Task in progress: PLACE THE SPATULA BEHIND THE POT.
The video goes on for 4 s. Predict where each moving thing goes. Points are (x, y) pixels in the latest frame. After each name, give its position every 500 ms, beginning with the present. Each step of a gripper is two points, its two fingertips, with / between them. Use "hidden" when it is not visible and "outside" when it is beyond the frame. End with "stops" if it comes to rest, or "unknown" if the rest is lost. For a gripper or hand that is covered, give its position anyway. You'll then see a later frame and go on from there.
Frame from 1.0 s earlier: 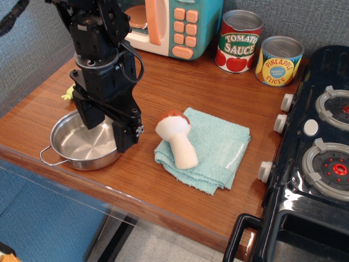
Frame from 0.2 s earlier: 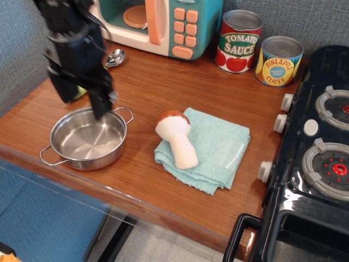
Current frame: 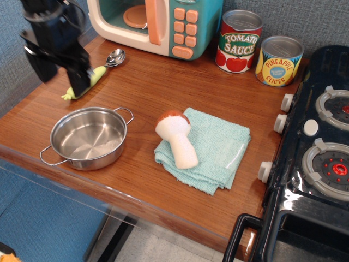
green-handled metal spoon (spatula): (93, 76) (93, 76) (93, 76) (89, 75) (88, 66) (166, 77) (193, 88) (171, 90) (159, 94)
black robot gripper: (46, 80)/(79, 94) (44, 80)/(75, 90) (52, 94)/(81, 103) (56, 92)/(75, 99) (59, 77)/(77, 85) (137, 86)/(153, 94) (165, 97)/(180, 106) (144, 104)/(160, 113) (128, 109)/(150, 119)

